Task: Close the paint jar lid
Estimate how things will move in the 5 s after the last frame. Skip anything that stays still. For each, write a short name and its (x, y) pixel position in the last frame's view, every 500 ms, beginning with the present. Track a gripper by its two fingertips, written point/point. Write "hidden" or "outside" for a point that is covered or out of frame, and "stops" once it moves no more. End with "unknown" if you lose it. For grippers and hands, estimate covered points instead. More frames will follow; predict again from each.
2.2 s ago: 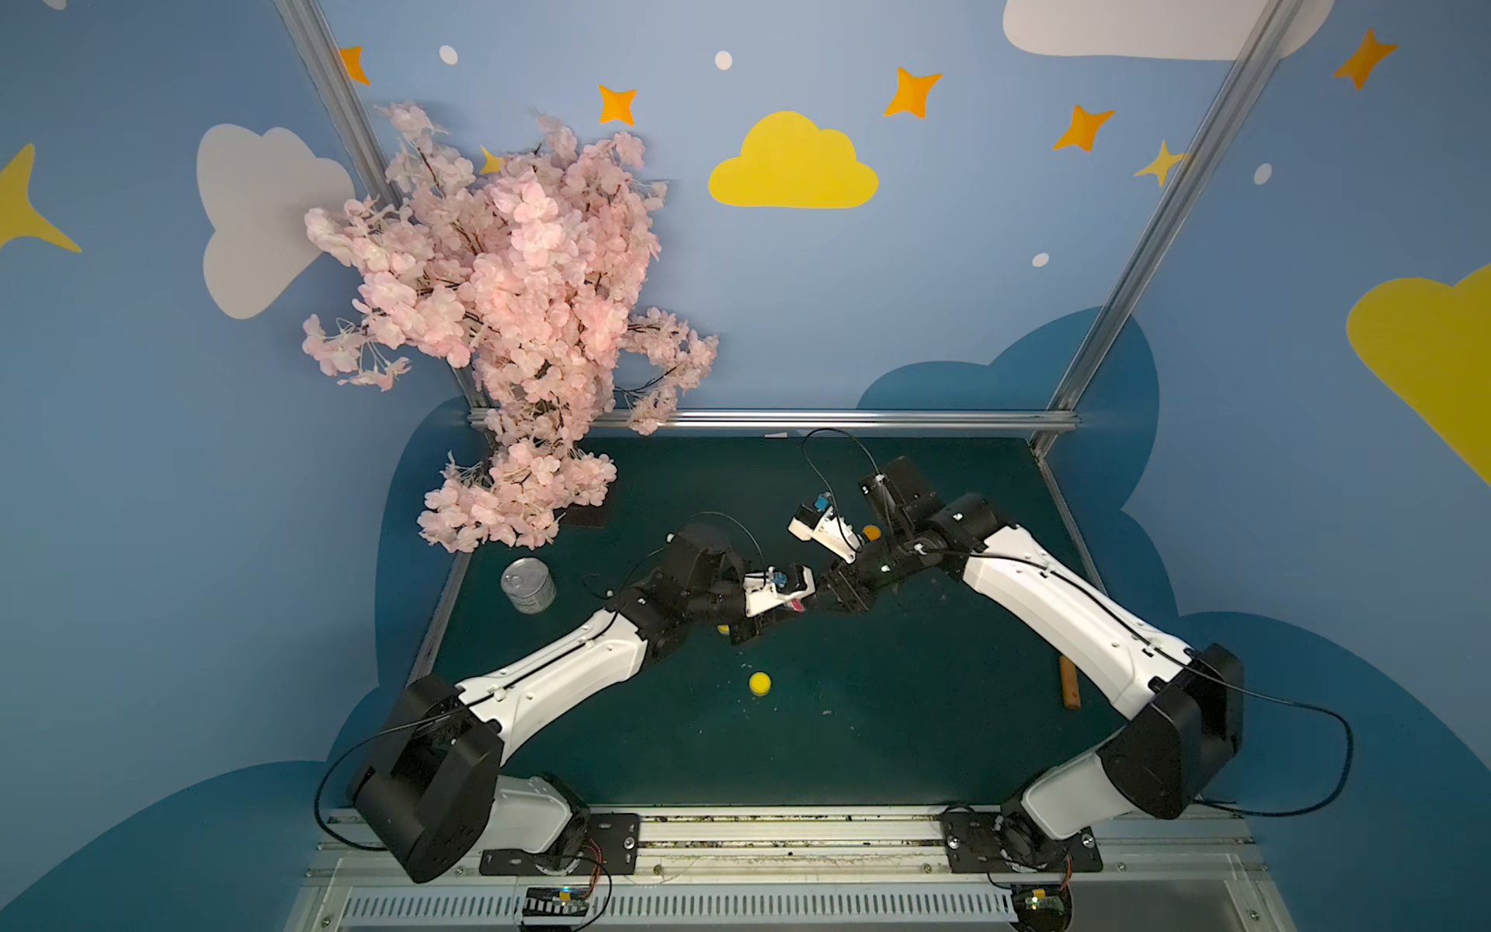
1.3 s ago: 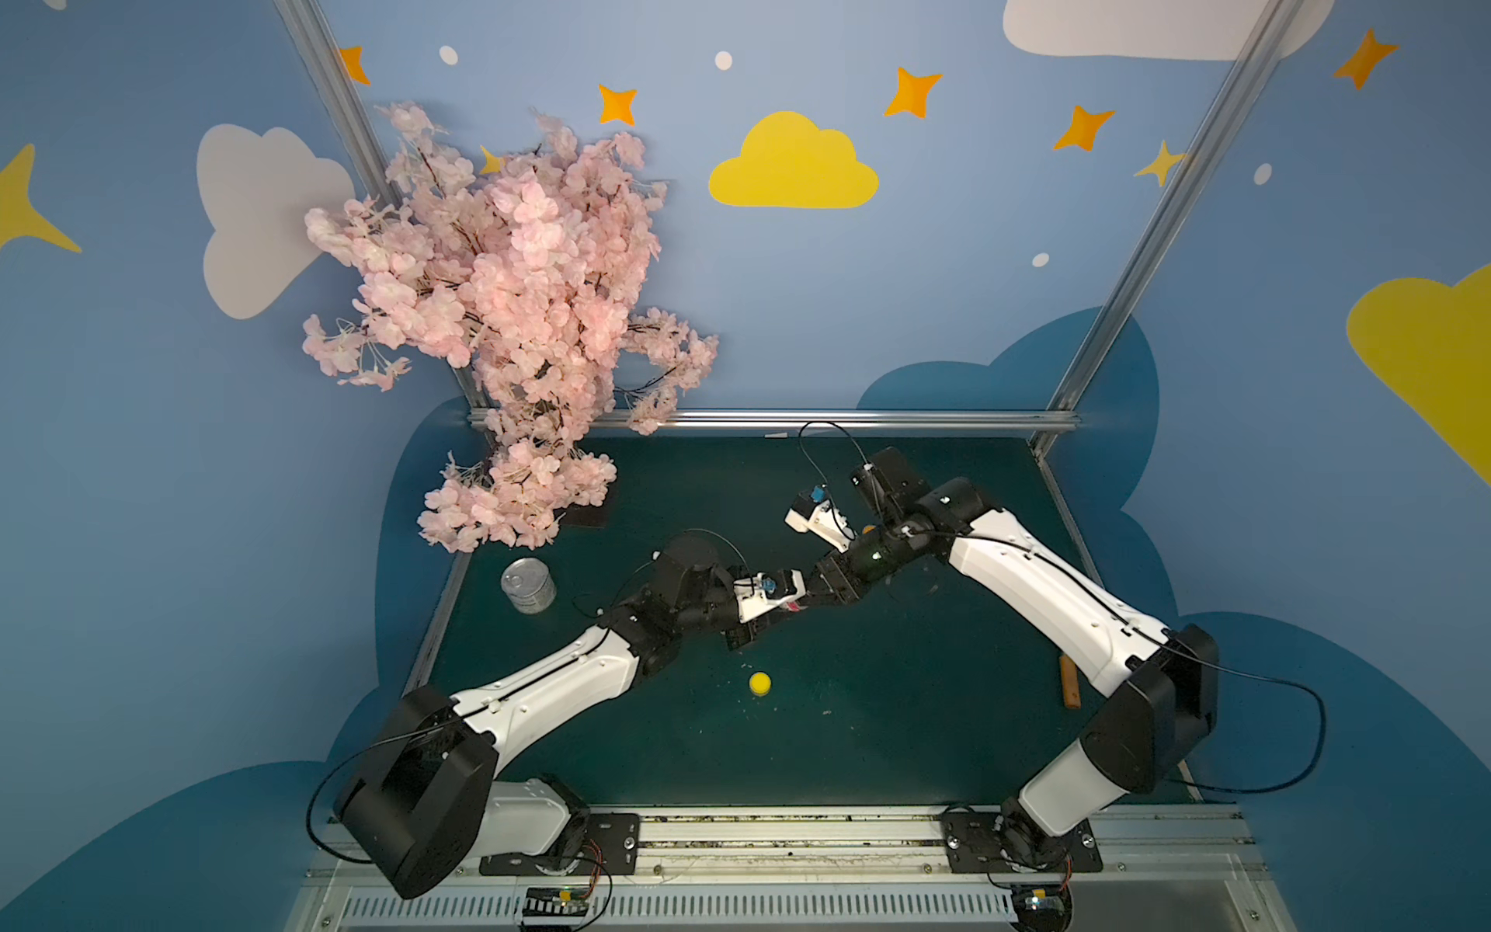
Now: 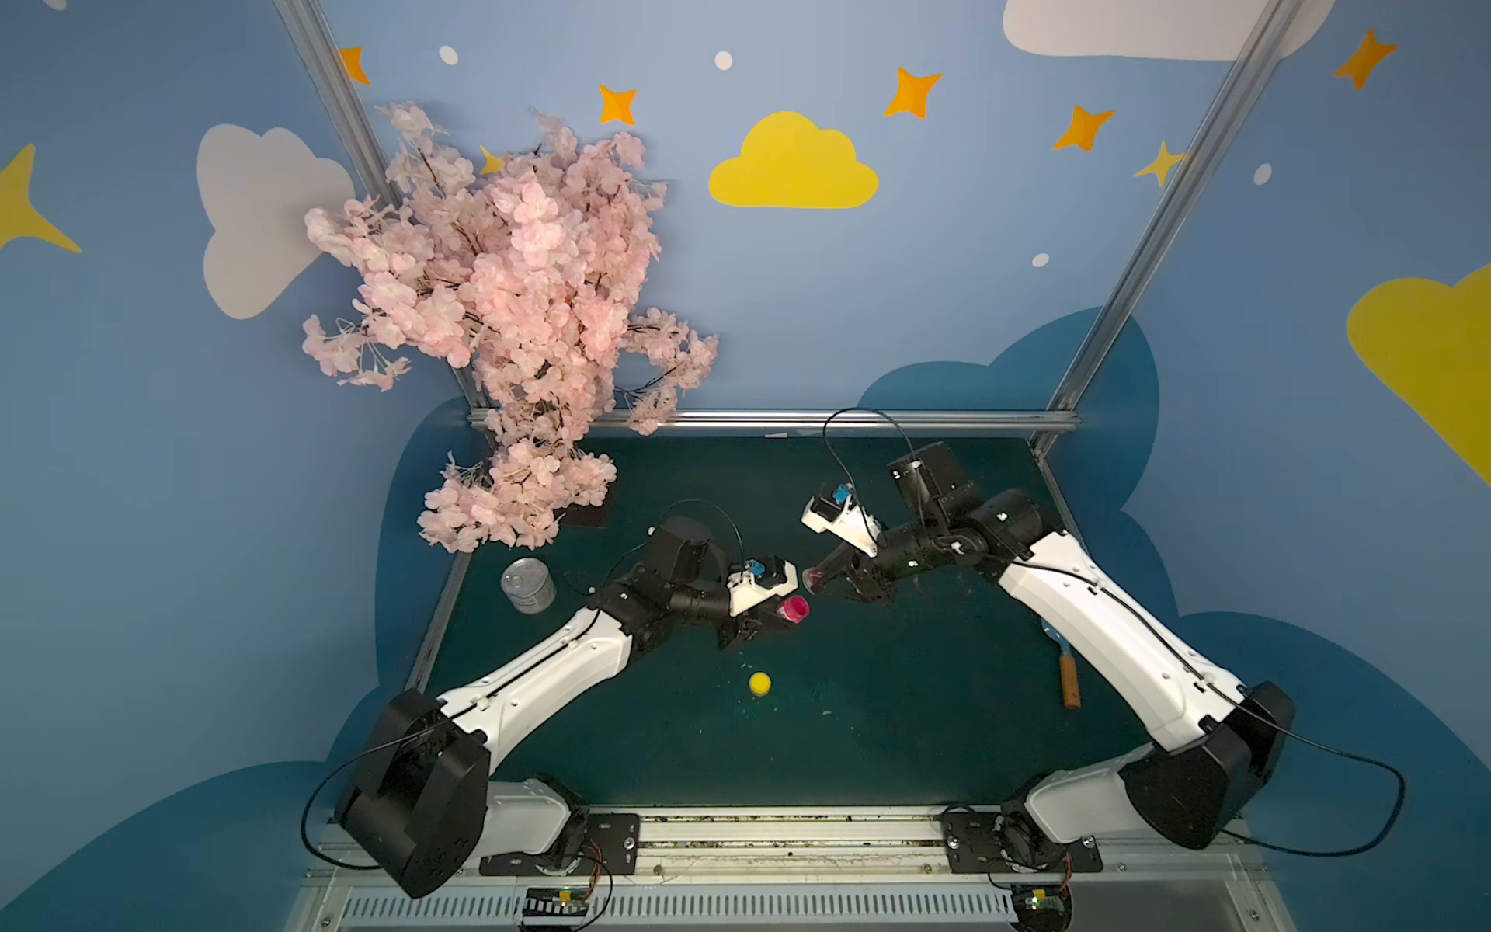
pink paint jar: (794, 608) (790, 599) (787, 596) (785, 596) (785, 595) (782, 591) (778, 587) (774, 580) (771, 572) (766, 560) (760, 542)
pink jar lid: (811, 578) (798, 589) (793, 590) (790, 592) (789, 591) (787, 587) (783, 583) (779, 575) (775, 567) (771, 556) (765, 539)
left gripper: (790, 601)/(792, 622) (785, 595)/(790, 613) (782, 592)/(789, 610) (780, 592)/(787, 610) (780, 591)/(787, 609) (778, 587)/(785, 605) (774, 583)/(783, 599) (769, 576)/(779, 592) (764, 569)/(775, 584) (758, 557)/(771, 570) (751, 537)/(767, 549)
right gripper: (808, 571)/(815, 587) (795, 582)/(802, 596) (791, 583)/(798, 597) (787, 585)/(794, 599) (787, 584)/(794, 598) (785, 580)/(791, 594) (781, 576)/(788, 590) (776, 568)/(783, 582) (771, 560)/(778, 574) (766, 549)/(772, 564) (760, 532)/(765, 549)

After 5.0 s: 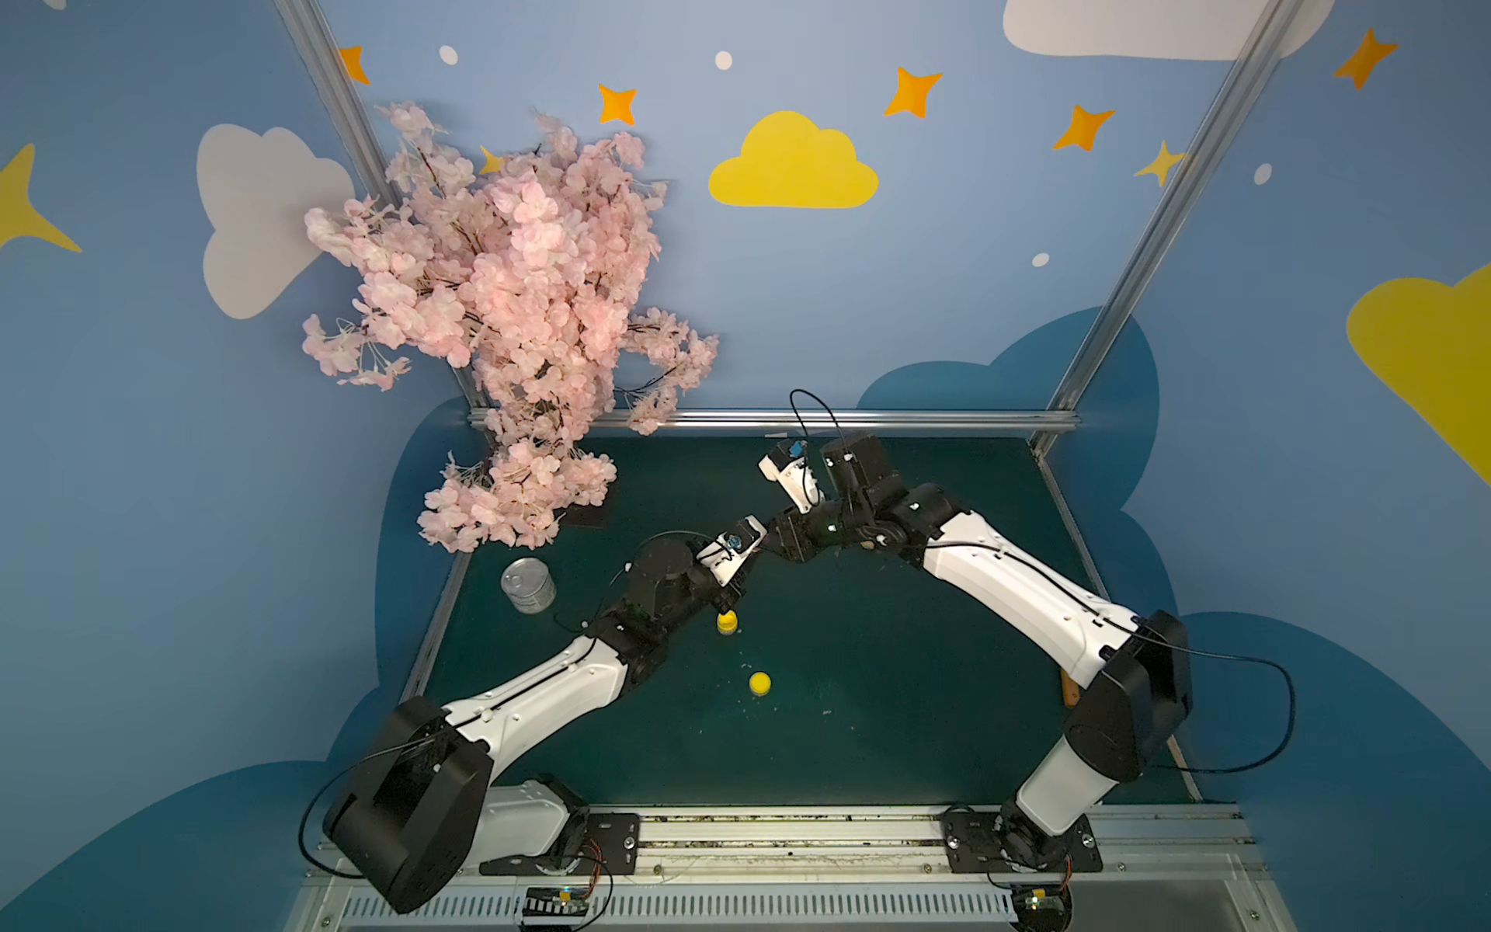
pink paint jar: (760, 541) (758, 543) (760, 555) (760, 563) (754, 573) (773, 594) (771, 592) (769, 589) (769, 587) (767, 583) (759, 555)
pink jar lid: (764, 538) (763, 541) (764, 553) (764, 560) (757, 569) (775, 589) (774, 587) (771, 585) (771, 582) (769, 578) (762, 550)
left gripper: (750, 536)/(767, 548) (749, 538)/(765, 552) (752, 550)/(766, 564) (750, 558)/(764, 572) (746, 569)/(758, 585) (768, 589)/(776, 610) (767, 589)/(776, 608) (764, 587)/(774, 606) (764, 585)/(774, 603) (762, 581)/(774, 599) (754, 554)/(767, 570)
right gripper: (760, 531)/(764, 548) (758, 533)/(763, 550) (760, 543)/(764, 562) (762, 551)/(764, 570) (783, 550)/(777, 578) (780, 555)/(778, 583) (774, 562)/(776, 589) (771, 564)/(776, 592) (769, 566)/(776, 592) (769, 564)/(774, 588) (762, 537)/(763, 561)

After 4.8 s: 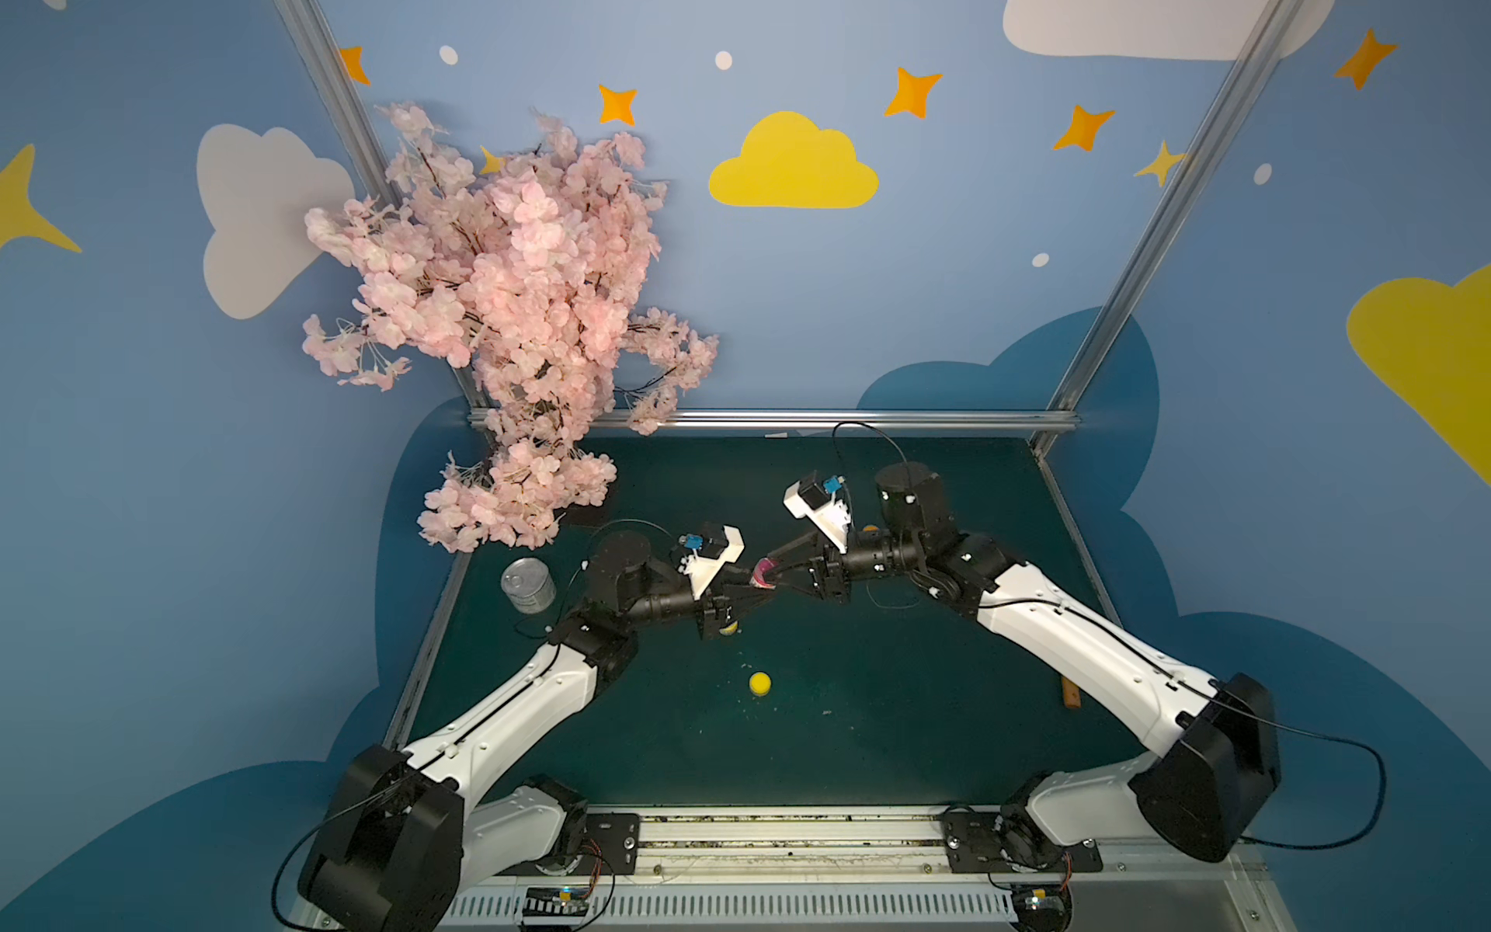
pink paint jar: (764, 573) (752, 527) (752, 500) (733, 498) (758, 541) (770, 560) (771, 564) (771, 562) (771, 562) (771, 560) (771, 537)
pink jar lid: (767, 569) (755, 522) (756, 496) (734, 493) (759, 537) (772, 555) (774, 559) (772, 556) (773, 555) (772, 555) (771, 531)
left gripper: (760, 573)/(771, 592) (746, 525)/(761, 537) (743, 498)/(760, 508) (722, 499)/(738, 509) (751, 540)/(761, 556) (765, 558)/(773, 577) (767, 562)/(776, 582) (767, 560)/(776, 581) (767, 559)/(776, 580) (767, 557)/(776, 578) (765, 533)/(779, 551)
right gripper: (767, 557)/(769, 580) (755, 508)/(755, 532) (760, 487)/(756, 507) (762, 537)/(761, 549) (793, 534)/(784, 559) (787, 532)/(784, 561) (767, 538)/(773, 566) (763, 544)/(769, 566) (764, 543)/(769, 566) (764, 543)/(769, 564) (763, 519)/(767, 543)

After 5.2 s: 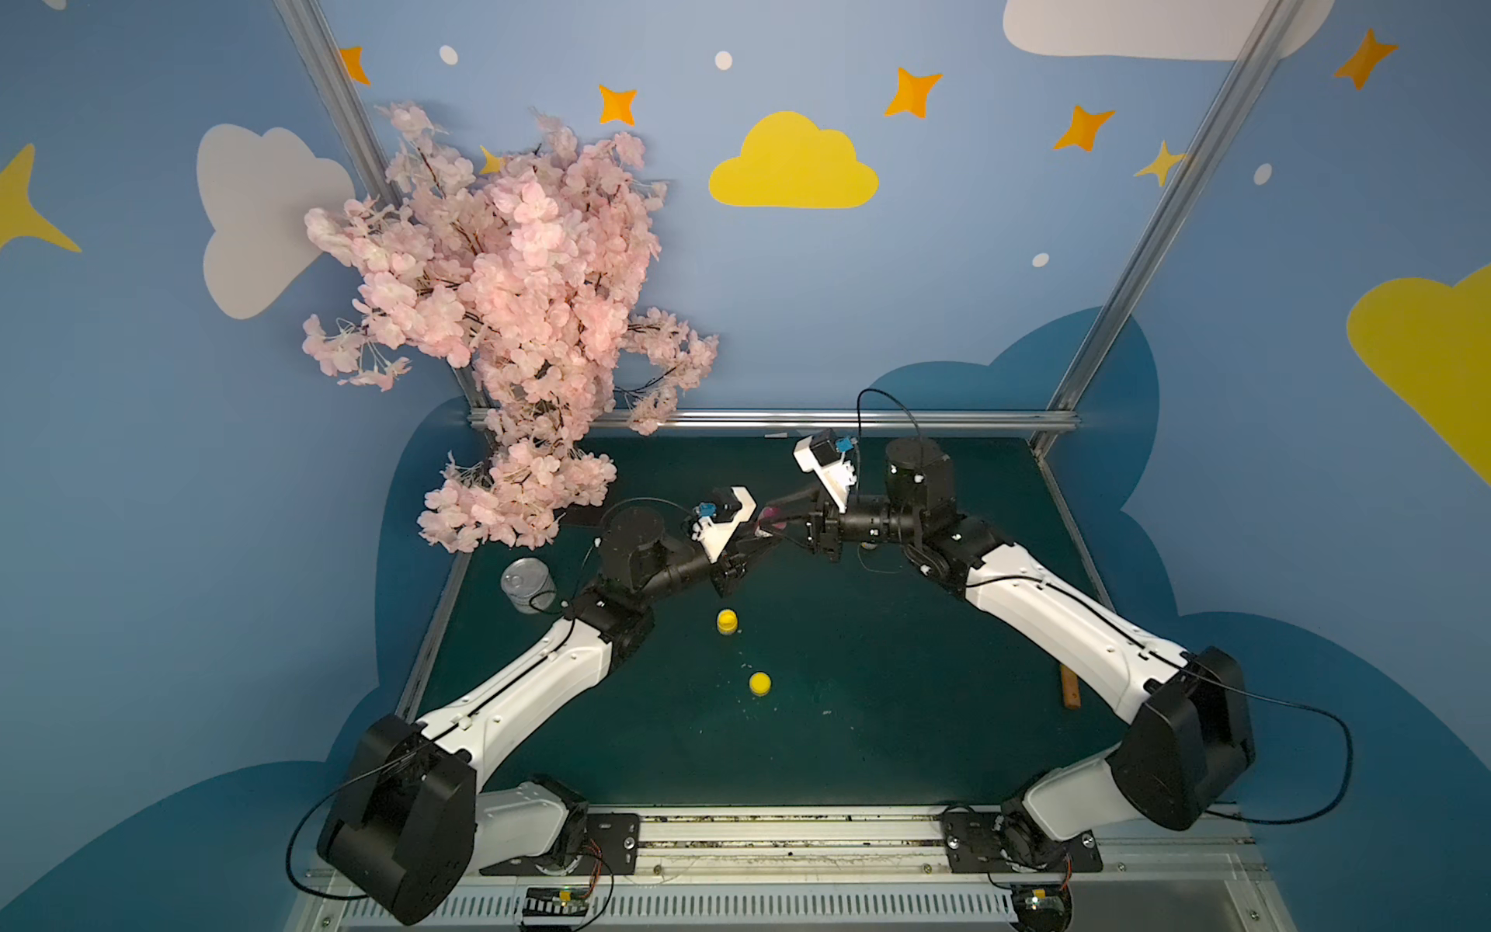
pink paint jar: (771, 524) hidden hidden hidden (760, 569) (767, 582) (766, 580) (764, 574) (762, 545) hidden hidden
pink jar lid: (771, 517) hidden hidden hidden (762, 565) (769, 576) (769, 575) (766, 567) (764, 541) hidden hidden
left gripper: (764, 520)/(780, 536) (776, 485)/(793, 495) (768, 482)/(784, 491) (761, 521)/(774, 535) (755, 567)/(765, 586) (762, 580)/(771, 601) (762, 580)/(771, 599) (759, 573)/(771, 592) (756, 539)/(770, 553) (767, 515)/(780, 529) (767, 520)/(780, 534)
right gripper: (762, 506)/(767, 531) (782, 473)/(781, 498) (777, 482)/(775, 502) (783, 512)/(780, 537) (790, 544)/(787, 576) (764, 555)/(775, 585) (757, 561)/(769, 589) (755, 557)/(766, 580) (756, 525)/(762, 551) (771, 508)/(771, 529) (776, 515)/(775, 538)

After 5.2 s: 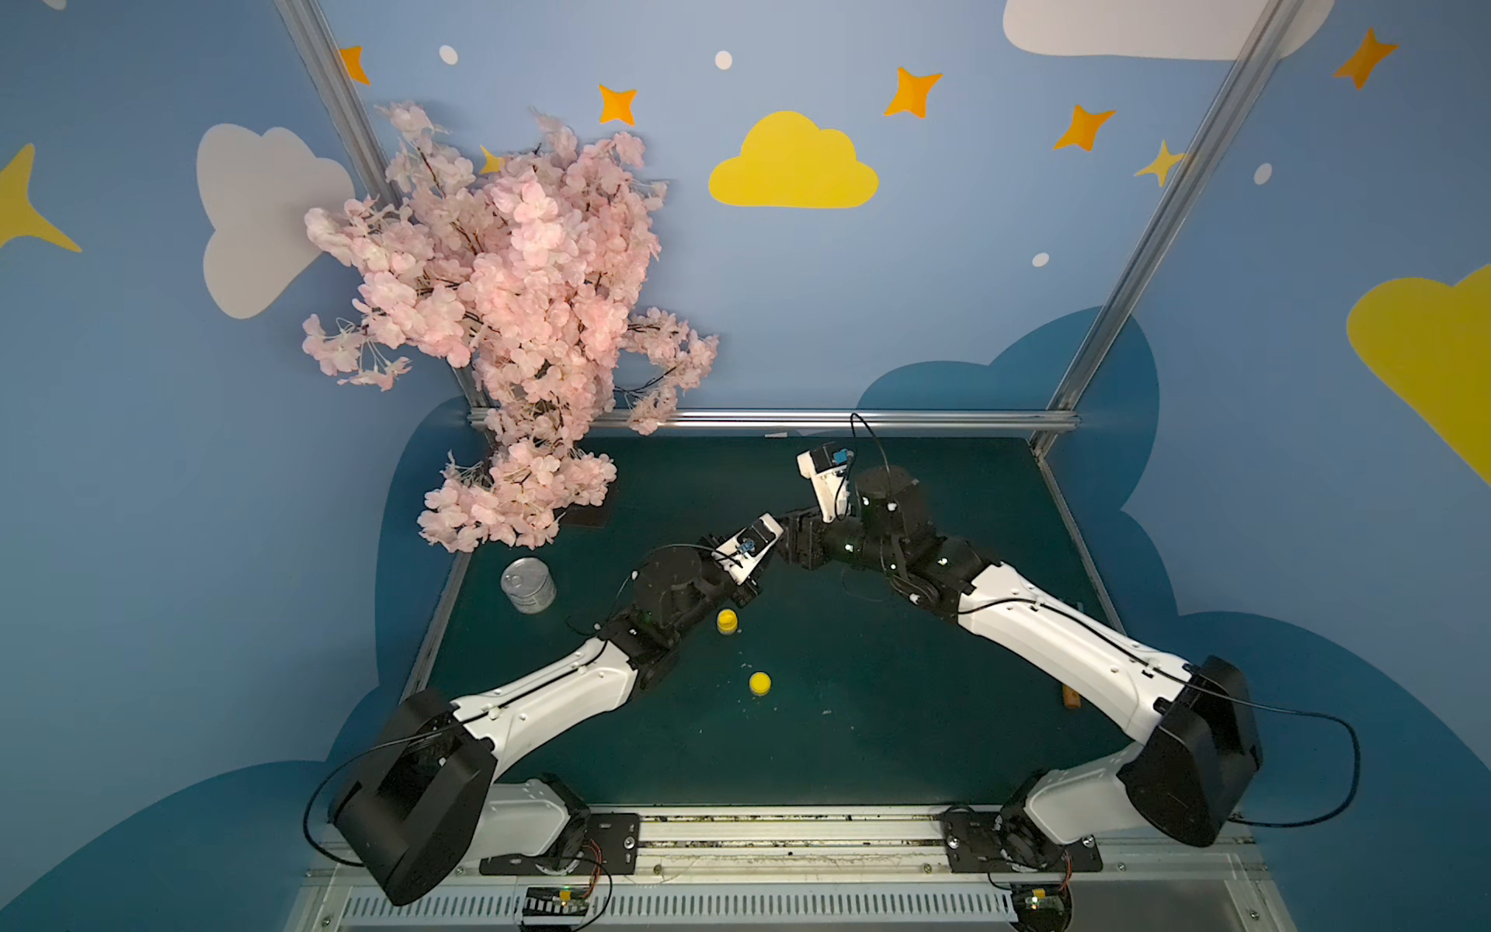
pink paint jar: hidden (724, 506) (741, 538) (758, 571) (771, 596) (769, 596) (766, 573) (762, 550) (760, 546) (757, 548) (760, 585)
pink jar lid: hidden (727, 501) (744, 533) (760, 566) (773, 592) (771, 592) (769, 569) (767, 545) (765, 543) (762, 545) (764, 582)
left gripper: (767, 522)/(780, 536) (715, 503)/(729, 517) (734, 535)/(744, 552) (752, 567)/(759, 587) (766, 592)/(771, 615) (764, 592)/(771, 615) (760, 567)/(769, 588) (756, 543)/(767, 560) (754, 539)/(766, 556) (753, 541)/(764, 557) (755, 576)/(762, 594)
right gripper: (778, 517)/(776, 541) (806, 557)/(806, 566) (792, 563)/(797, 583) (778, 569)/(788, 599) (766, 574)/(780, 612) (764, 578)/(776, 606) (762, 557)/(770, 582) (760, 535)/(765, 559) (768, 537)/(765, 560) (780, 545)/(767, 569) (785, 555)/(778, 594)

